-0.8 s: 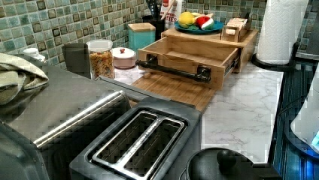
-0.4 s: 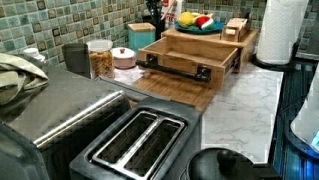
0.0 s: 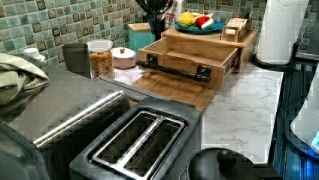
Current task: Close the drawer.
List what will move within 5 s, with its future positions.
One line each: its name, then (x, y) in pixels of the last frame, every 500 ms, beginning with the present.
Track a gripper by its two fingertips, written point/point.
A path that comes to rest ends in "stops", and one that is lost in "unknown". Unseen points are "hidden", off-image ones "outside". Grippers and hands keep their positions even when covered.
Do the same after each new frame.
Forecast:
wooden drawer with black handle: (188, 61) (188, 61) (188, 61) (188, 61) (188, 61) (188, 60) (190, 59) (195, 55) (202, 49) (207, 46) (207, 45)
black robot gripper: (157, 34)/(159, 34) (157, 50)/(161, 51) (156, 66)/(159, 67) (157, 76)/(160, 77) (156, 78)/(159, 78) (156, 75)/(159, 75) (160, 72)/(163, 72) (166, 68)/(169, 68) (177, 60)/(180, 60) (183, 56)/(186, 56) (183, 55)/(186, 55)

